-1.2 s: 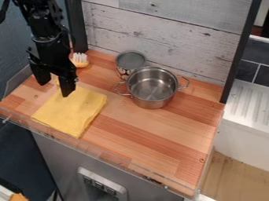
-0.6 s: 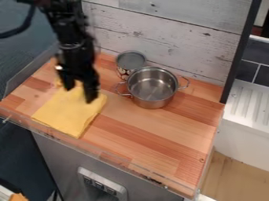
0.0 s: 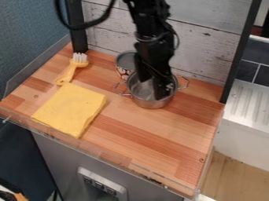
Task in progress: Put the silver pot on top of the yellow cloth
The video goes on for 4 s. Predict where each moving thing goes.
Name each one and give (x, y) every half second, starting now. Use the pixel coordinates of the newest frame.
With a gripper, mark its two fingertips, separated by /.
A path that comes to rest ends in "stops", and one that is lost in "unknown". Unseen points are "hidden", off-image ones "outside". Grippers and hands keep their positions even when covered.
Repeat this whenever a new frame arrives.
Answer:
silver pot: (152, 87) (152, 87) (150, 88) (145, 82) (118, 80) (67, 91) (55, 95) (58, 98) (63, 100)
black robot gripper: (144, 81)/(160, 99) (153, 96)/(165, 114) (156, 103)/(161, 111) (153, 95)/(157, 99) (129, 90)/(133, 93) (85, 99)/(88, 102) (73, 103)/(76, 106) (75, 107)/(81, 110) (79, 103)/(90, 109)

